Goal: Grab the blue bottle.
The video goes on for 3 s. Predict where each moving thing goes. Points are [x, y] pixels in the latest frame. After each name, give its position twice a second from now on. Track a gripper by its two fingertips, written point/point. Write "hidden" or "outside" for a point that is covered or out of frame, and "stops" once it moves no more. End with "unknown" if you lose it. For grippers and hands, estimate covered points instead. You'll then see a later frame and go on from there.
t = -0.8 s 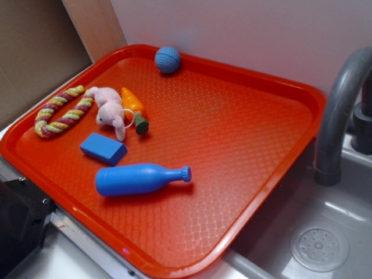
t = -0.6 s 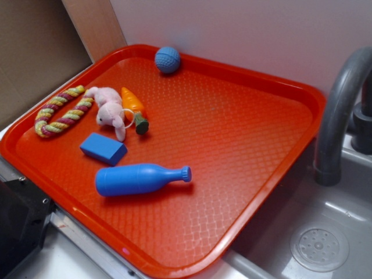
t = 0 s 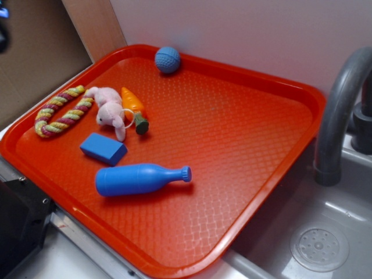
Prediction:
blue plastic bottle: [138, 179] [138, 179] [138, 179] [138, 181] [135, 183] [109, 123] [69, 23]
robot's right gripper: [7, 20]/[10, 40] [109, 66]/[91, 100] [127, 130]/[106, 171] [144, 162]/[128, 203] [146, 180]/[132, 216] [121, 132]/[114, 161] [67, 30]/[82, 44]

